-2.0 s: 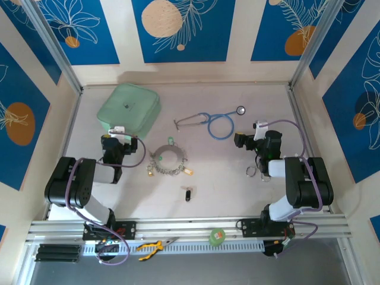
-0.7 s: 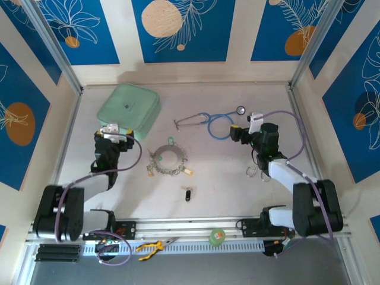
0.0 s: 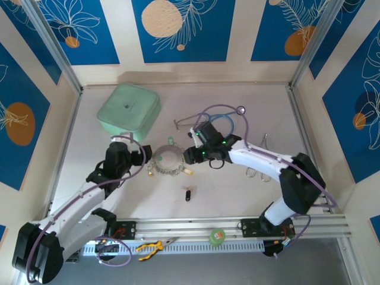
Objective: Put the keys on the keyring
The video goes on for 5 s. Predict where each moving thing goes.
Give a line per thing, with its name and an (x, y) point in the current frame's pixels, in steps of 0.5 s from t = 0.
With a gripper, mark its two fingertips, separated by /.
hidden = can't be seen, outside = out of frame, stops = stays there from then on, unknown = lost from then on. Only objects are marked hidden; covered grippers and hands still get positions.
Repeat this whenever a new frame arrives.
robot's left gripper: (129, 148)/(147, 147) (128, 165)/(144, 159) (127, 167)/(143, 161) (127, 166)/(142, 160) (126, 165)/(142, 159) (125, 165)/(141, 159) (125, 165)/(141, 159) (125, 165)/(141, 159) (125, 164)/(141, 158) (125, 161)/(142, 157) (147, 144)/(156, 150)
robot's right gripper: (188, 157)/(197, 154) (183, 160)/(190, 156) (182, 160)/(187, 156) (184, 159)/(187, 156) (186, 155)/(187, 155) (189, 159)/(189, 159) (189, 159)/(189, 159) (188, 161)/(190, 160) (189, 161)/(190, 160) (189, 158)/(189, 158) (181, 151)/(181, 150)

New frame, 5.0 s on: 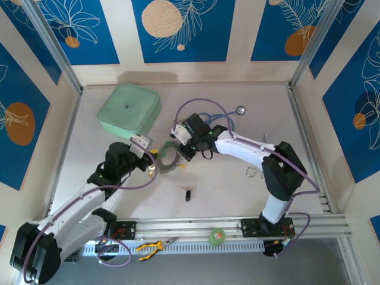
large metal keyring with tagged keys: (168, 158) (170, 163) (174, 166) (174, 166) (172, 165) (175, 166) (175, 166) (176, 166) (176, 166) (174, 166) (172, 168)
robot's left gripper: (148, 144)/(156, 150) (164, 150)/(167, 156) (167, 153)/(169, 158) (168, 153)/(170, 158) (170, 154)/(171, 158) (171, 157)/(171, 157) (172, 158)/(172, 158) (173, 158)/(173, 158) (173, 155)/(173, 158) (168, 155)/(169, 160) (168, 156)/(169, 160)
robot's right gripper: (181, 150)/(181, 150) (174, 151)/(174, 151) (173, 155)/(173, 154) (172, 156)/(172, 156) (171, 156)/(171, 156) (171, 158)/(172, 153) (182, 158)/(183, 151) (178, 160)/(178, 155) (176, 156)/(176, 156) (174, 155)/(174, 155) (173, 158)/(173, 158)

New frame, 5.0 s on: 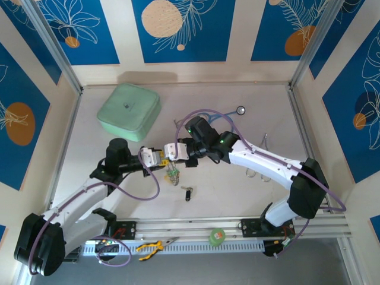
large metal keyring with tagged keys: (172, 168) (173, 166) (173, 166) (173, 168) (173, 168) (173, 168) (172, 168) (171, 167) (170, 166) (168, 163) (167, 161)
robot's left gripper: (168, 156)/(169, 160) (169, 158)/(169, 158) (169, 156)/(169, 156) (170, 158)/(170, 158) (170, 159)/(170, 159) (170, 159)/(170, 159) (169, 157)/(170, 160) (169, 160)/(169, 160) (169, 156)/(169, 156) (165, 147)/(165, 147) (164, 149)/(164, 149)
robot's right gripper: (173, 158)/(173, 158) (171, 158)/(171, 157) (180, 157)/(180, 151) (175, 159)/(175, 153) (171, 160)/(171, 156) (172, 158)/(172, 158) (171, 158)/(171, 158) (177, 162)/(177, 154) (199, 145)/(202, 141) (218, 152)/(222, 152) (194, 185)/(202, 185)

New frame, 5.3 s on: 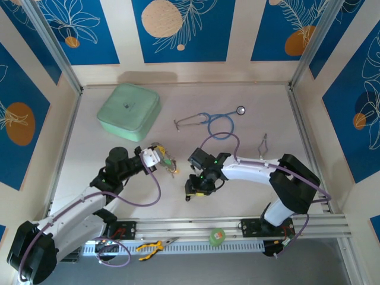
large metal keyring with tagged keys: (166, 159) (166, 160) (167, 160) (167, 160) (167, 161) (167, 161) (167, 162) (167, 162) (167, 163) (170, 165) (174, 169)
key with black tag: (188, 194) (194, 191) (200, 189) (206, 186) (207, 187) (208, 187) (209, 188) (210, 188) (208, 187) (200, 178) (190, 167)
robot's left gripper: (164, 150)/(164, 150) (163, 150)/(163, 150) (163, 151)/(163, 151) (163, 151)/(163, 151) (164, 151)/(164, 151) (164, 152)/(164, 152) (164, 153)/(164, 153) (164, 153)/(164, 153) (164, 154)/(164, 154) (167, 155)/(167, 155) (172, 160)/(172, 160)
robot's right gripper: (189, 193)/(197, 194) (188, 195)/(194, 196) (190, 193)/(190, 193) (208, 186)/(209, 186) (213, 184)/(221, 185) (206, 181)/(215, 179) (209, 183)/(213, 181) (212, 183)/(214, 182) (212, 181)/(212, 181) (199, 163)/(199, 163) (187, 162)/(187, 161)

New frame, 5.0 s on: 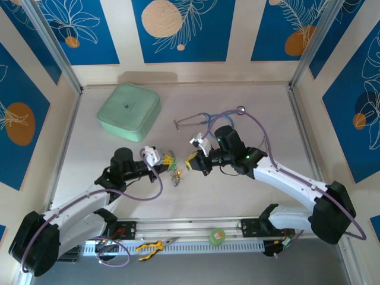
key with black tag: (190, 167) (185, 166) (182, 165) (181, 165) (182, 164) (180, 165) (179, 167) (179, 169) (178, 170) stops
robot's right gripper: (187, 162)/(187, 161) (180, 162)/(181, 162) (179, 161)/(179, 161) (179, 160)/(179, 160) (179, 159)/(179, 159) (182, 157)/(186, 153) (183, 161)/(184, 152) (179, 162)/(179, 157) (178, 160)/(178, 159) (180, 160)/(180, 160) (177, 163)/(177, 162)

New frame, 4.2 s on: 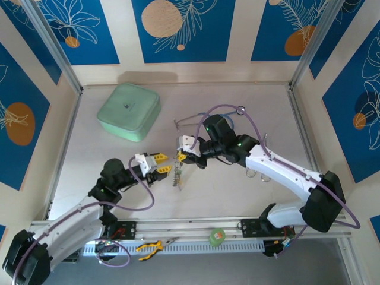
robot's left gripper: (168, 158)/(172, 166) (172, 160)/(174, 164) (174, 163)/(174, 163) (174, 162)/(174, 162) (174, 162)/(174, 162) (175, 162)/(175, 162) (175, 161)/(175, 161) (176, 161)/(176, 161) (174, 158)/(175, 162) (176, 162)/(176, 162) (175, 162)/(175, 162)
robot's right gripper: (179, 158)/(179, 158) (178, 162)/(178, 162) (179, 164)/(178, 157) (183, 164)/(184, 156) (181, 162)/(181, 161) (179, 162)/(179, 162) (179, 163)/(179, 157) (179, 160)/(179, 160) (179, 160)/(179, 159) (178, 161)/(178, 160) (182, 161)/(182, 154)

